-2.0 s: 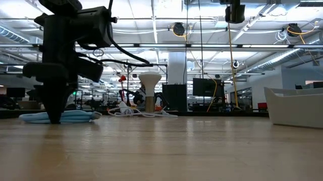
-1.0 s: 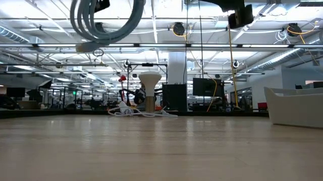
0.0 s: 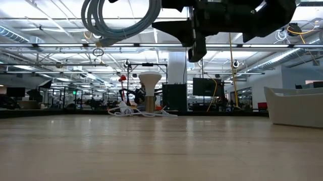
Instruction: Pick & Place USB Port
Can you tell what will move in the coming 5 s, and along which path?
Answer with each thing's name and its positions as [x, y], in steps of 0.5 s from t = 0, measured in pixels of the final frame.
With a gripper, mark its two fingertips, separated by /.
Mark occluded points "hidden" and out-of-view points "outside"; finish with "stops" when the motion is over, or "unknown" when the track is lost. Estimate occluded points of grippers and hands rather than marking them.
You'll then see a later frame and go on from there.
coiled light blue cable: [121, 13] hidden hidden hidden hidden hidden hidden hidden hidden [194, 2] hidden
robot's right gripper: [157, 4]/[157, 22] [157, 6]/[156, 9] outside outside outside outside outside outside outside outside outside

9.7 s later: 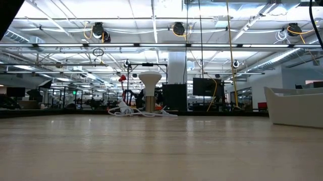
robot's left gripper: outside outside outside outside outside outside outside outside [83, 17]/[83, 17] [72, 63]/[72, 63] [72, 73]/[72, 73]
robot's right gripper: outside outside outside outside outside outside outside outside [269, 29]/[269, 29] [265, 51]/[265, 51] [274, 69]/[274, 69]

